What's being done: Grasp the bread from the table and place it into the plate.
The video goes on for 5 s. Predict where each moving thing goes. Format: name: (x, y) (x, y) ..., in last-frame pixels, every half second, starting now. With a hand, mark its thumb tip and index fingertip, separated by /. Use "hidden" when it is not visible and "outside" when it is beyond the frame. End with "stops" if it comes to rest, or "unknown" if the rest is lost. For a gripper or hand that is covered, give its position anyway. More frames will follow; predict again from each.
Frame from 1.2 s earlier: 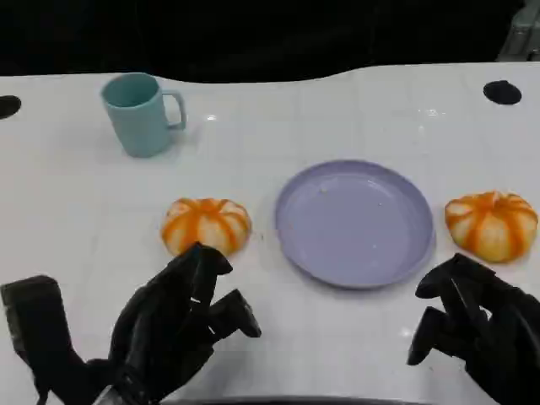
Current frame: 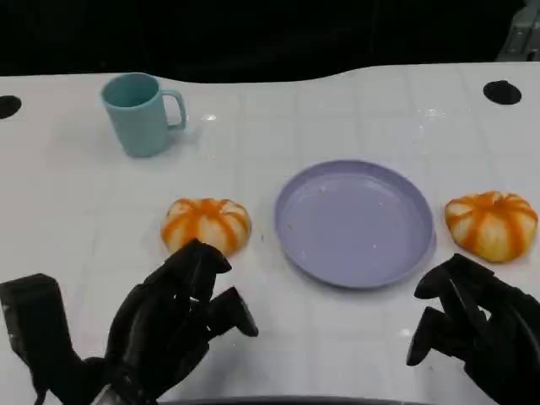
orange-striped bread bun: (206, 228) (206, 228) (206, 228) (206, 230) (204, 230) (205, 230) (207, 230) (224, 206) (244, 175) (273, 153) (332, 165)
left robot hand: (254, 333)/(229, 267) (246, 275)/(248, 218) (226, 266)/(243, 170) (212, 272)/(238, 176) (209, 262)/(234, 182) (210, 254)/(230, 195) (212, 252)/(231, 200) (226, 230)/(245, 178) (244, 201)/(263, 151) (269, 182)/(290, 131) (326, 196)/(351, 144)

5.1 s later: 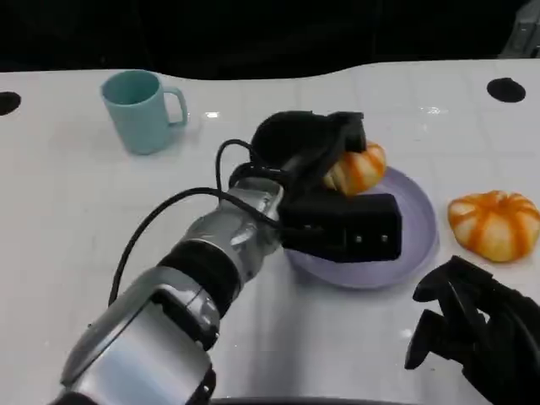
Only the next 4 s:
orange-striped bread bun: (344, 167) (353, 201) (359, 232) (358, 246) stops
left robot hand: (337, 198)/(363, 147) (347, 222)/(374, 167) (356, 241)/(379, 182) (356, 234)/(374, 166) (342, 196)/(376, 130) (325, 213)/(322, 149) (286, 269)/(263, 202) (272, 316)/(241, 251) (267, 337)/(235, 271)

